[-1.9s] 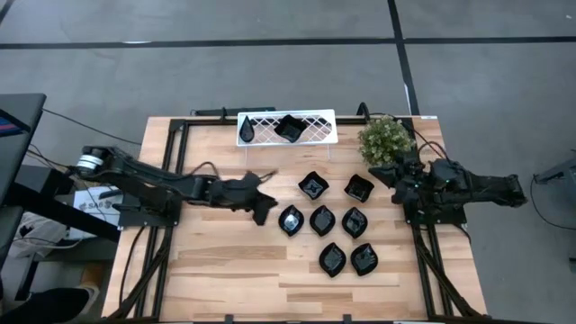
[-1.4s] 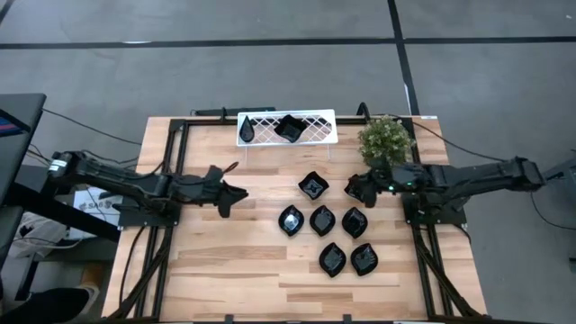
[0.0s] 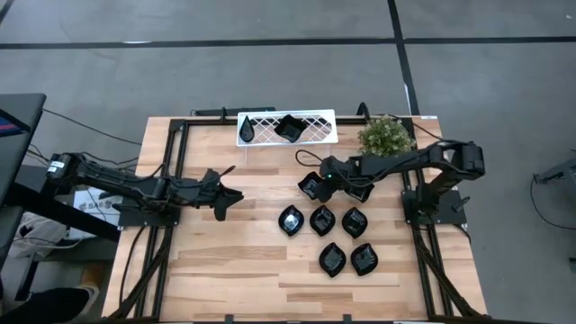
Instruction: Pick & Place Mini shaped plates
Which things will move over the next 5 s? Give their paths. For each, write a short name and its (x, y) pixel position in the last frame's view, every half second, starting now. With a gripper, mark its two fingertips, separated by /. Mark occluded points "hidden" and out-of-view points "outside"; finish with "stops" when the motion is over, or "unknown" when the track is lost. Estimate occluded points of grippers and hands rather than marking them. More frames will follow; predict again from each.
black square mini plate: (313, 185) (313, 185) (313, 185) (314, 185) (313, 185) (306, 186) (290, 183) (279, 160) (291, 124) stops
robot's right gripper: (320, 184)/(323, 182) (319, 181)/(324, 178) (317, 183)/(323, 179) (317, 185)/(321, 182) (317, 183)/(318, 183) (311, 184)/(311, 184) (296, 178)/(296, 178) (286, 150)/(286, 150) (297, 119)/(297, 119) (290, 115)/(290, 115) (297, 115)/(297, 115)

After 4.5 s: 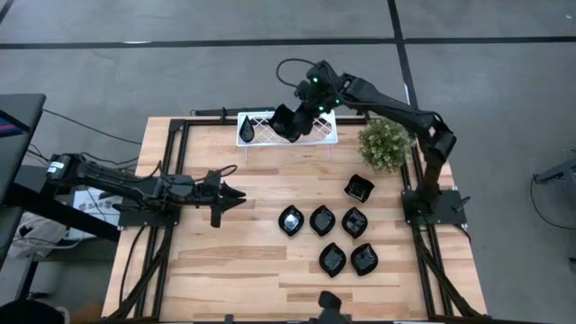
robot's right gripper: (290, 115)/(290, 115) (297, 115)/(297, 115) (294, 120)/(294, 120) (294, 120)/(294, 120) (296, 121)/(296, 121) (295, 122)/(297, 120) (294, 117)/(296, 114) (304, 128)/(305, 124) (333, 162)/(335, 158) (352, 183)/(356, 181) (362, 195)/(366, 195)

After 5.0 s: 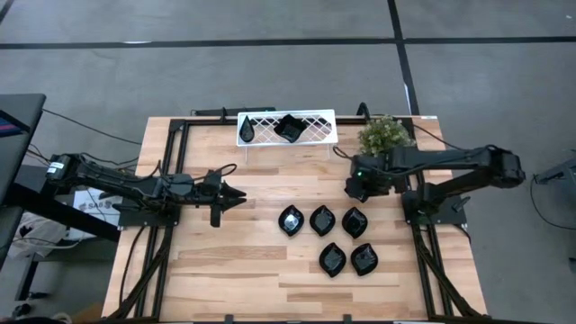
black square mini plate: (359, 188) (359, 188) (358, 189) (358, 189) (356, 188) (336, 178) (320, 152) (297, 122) (284, 121) (287, 116) (287, 111)
robot's right gripper: (362, 195)/(366, 195) (362, 198)/(366, 198) (362, 196)/(366, 196) (361, 194)/(364, 194) (360, 193)/(360, 193) (342, 181)/(343, 181) (328, 154)/(329, 154) (303, 129)/(303, 129) (290, 126)/(290, 126) (294, 120)/(294, 120) (295, 116)/(295, 116)

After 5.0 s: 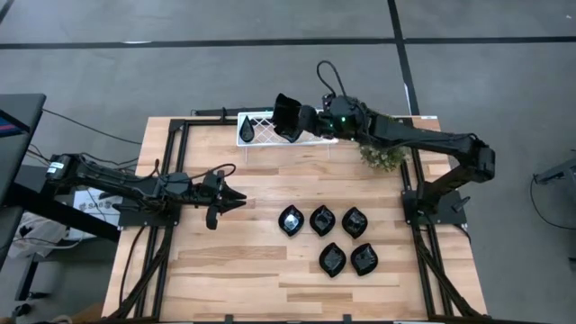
black square mini plate: (287, 111) (296, 106) (287, 119) (290, 123) stops
robot's right gripper: (295, 116)/(295, 116) (307, 115)/(307, 115) (294, 126)/(294, 126) (298, 129)/(298, 129) (297, 131)/(297, 131) (297, 131)/(297, 131) (297, 131)/(297, 131) (297, 130)/(297, 130) (296, 130)/(298, 131) (291, 126)/(294, 128) (289, 128)/(293, 131)

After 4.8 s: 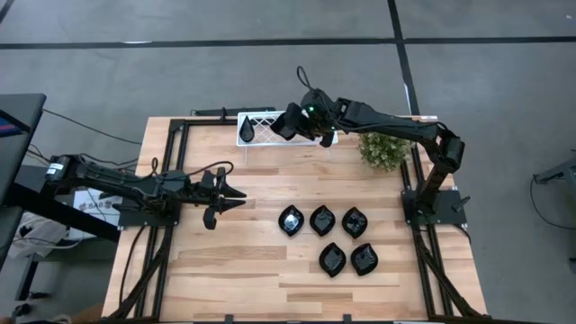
robot's right gripper: (290, 127)/(294, 129) (289, 129)/(293, 132) (298, 143)/(301, 145) (360, 184)/(364, 182) (364, 192)/(368, 189) (365, 212)/(369, 209) (362, 219)/(366, 217) (359, 215)/(362, 213) (356, 214)/(360, 212) (356, 218)/(359, 216) (357, 217)/(357, 217)

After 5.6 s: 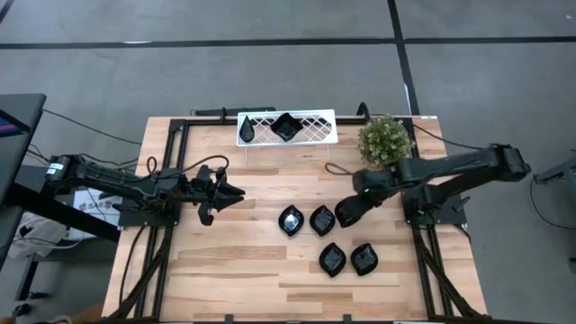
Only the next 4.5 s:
black leaf-shaped mini plate: (349, 212) (340, 174) (333, 136) (326, 124) (323, 121) (322, 123) stops
robot's right gripper: (356, 206)/(356, 206) (350, 168)/(350, 168) (343, 127)/(343, 127) (331, 107)/(331, 107) (326, 117)/(326, 117) (327, 115)/(327, 115) (326, 116)/(326, 116) (325, 117)/(326, 117) (325, 118)/(326, 116) (329, 114)/(330, 112)

